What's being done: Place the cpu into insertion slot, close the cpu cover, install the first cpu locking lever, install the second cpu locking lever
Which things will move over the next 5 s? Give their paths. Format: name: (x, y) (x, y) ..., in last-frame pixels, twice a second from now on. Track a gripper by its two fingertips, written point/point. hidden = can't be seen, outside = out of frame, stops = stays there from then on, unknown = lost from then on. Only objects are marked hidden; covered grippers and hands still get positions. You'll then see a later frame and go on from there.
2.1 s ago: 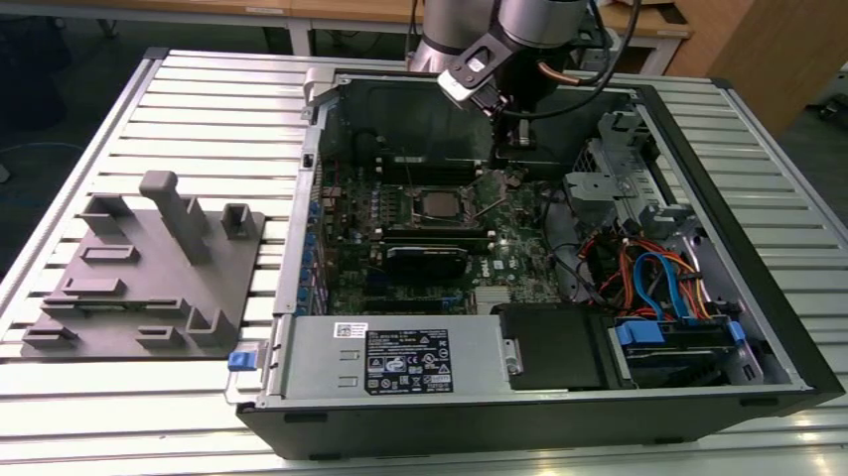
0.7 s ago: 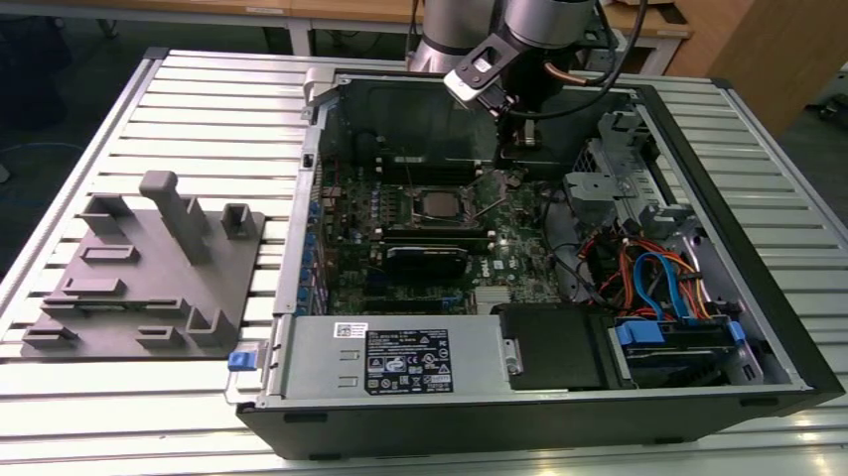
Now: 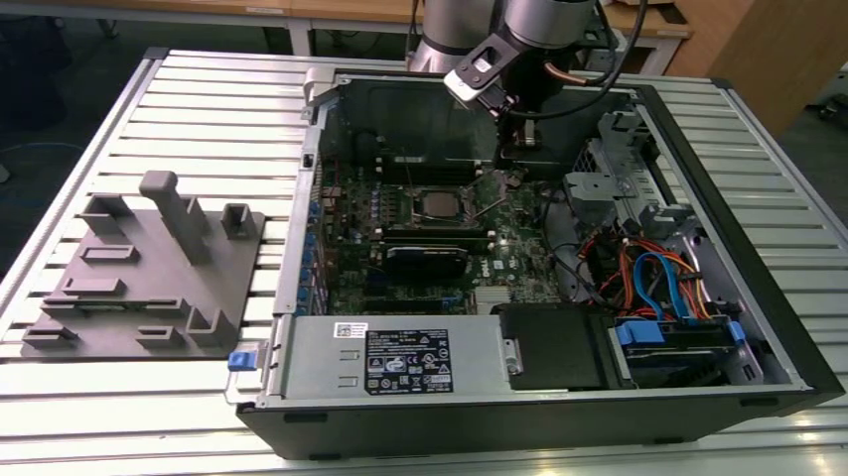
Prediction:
gripper: (499, 175)/(498, 175) (500, 178)/(500, 178) (504, 181)/(504, 181) (510, 182)/(510, 182) (515, 184)/(515, 184) (516, 188)/(516, 187) stops

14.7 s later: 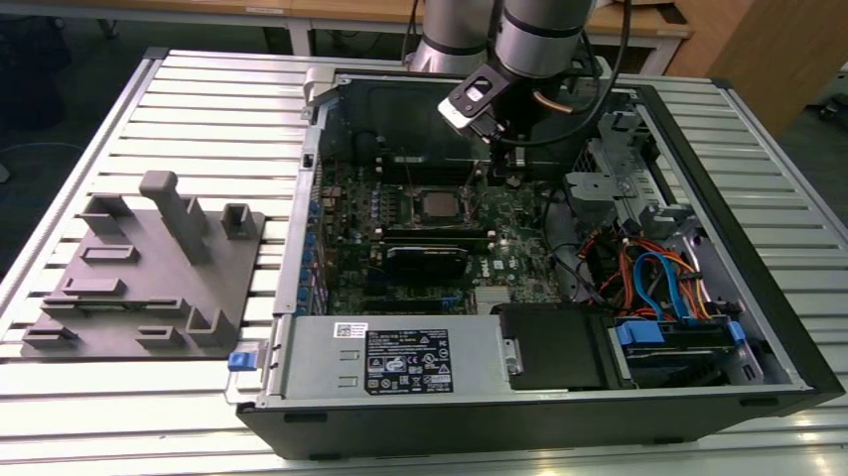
metal cpu locking lever: (476, 197) (472, 197) (469, 197) (468, 197) (467, 197) (465, 197) (456, 203) (446, 209) stops

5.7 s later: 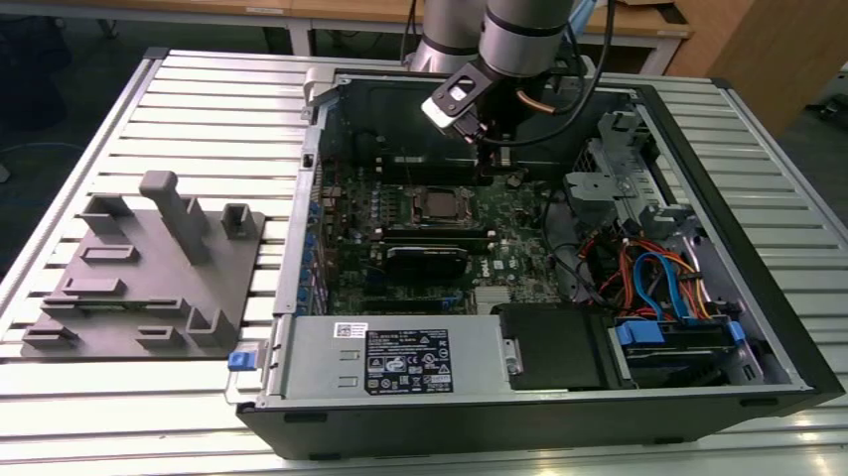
gripper: (480, 191)/(480, 191) (478, 191)/(478, 191) (472, 192)/(472, 192) (462, 195)/(462, 195) (450, 198)/(450, 198) (441, 201)/(441, 201) (431, 204)/(431, 204) (425, 206)/(425, 206) stops

